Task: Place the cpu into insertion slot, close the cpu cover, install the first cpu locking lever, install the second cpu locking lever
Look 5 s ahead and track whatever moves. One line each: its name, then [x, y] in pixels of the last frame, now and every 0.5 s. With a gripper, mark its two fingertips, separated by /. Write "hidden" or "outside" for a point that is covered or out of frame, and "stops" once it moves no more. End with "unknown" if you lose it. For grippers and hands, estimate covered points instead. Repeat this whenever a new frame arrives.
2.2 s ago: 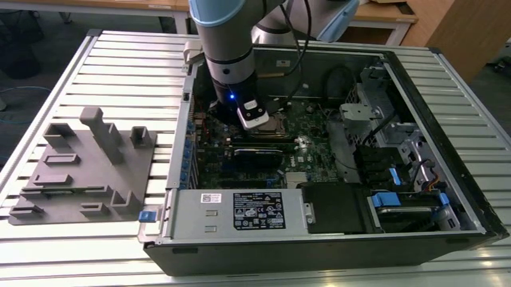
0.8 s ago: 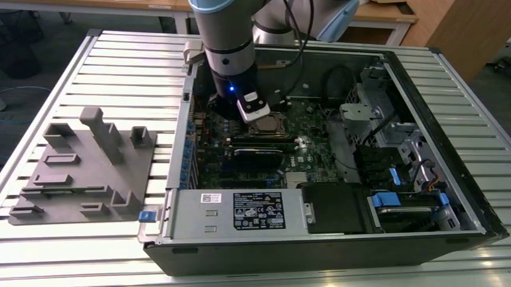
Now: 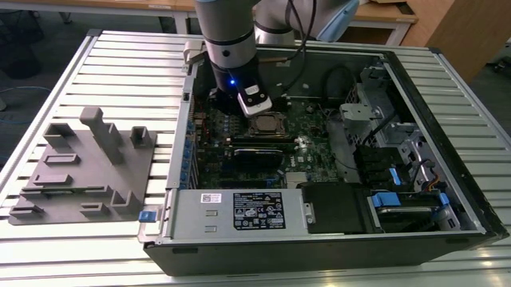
gripper: [248, 130]/[248, 130] [252, 130]/[252, 130] [257, 130]/[257, 130] [261, 130]/[261, 130] [262, 130]/[262, 130] [258, 130]/[258, 130] [257, 130]/[256, 130] [258, 130]/[258, 130] [266, 131]/[266, 131] [269, 129]/[269, 129] [270, 126]/[269, 126]

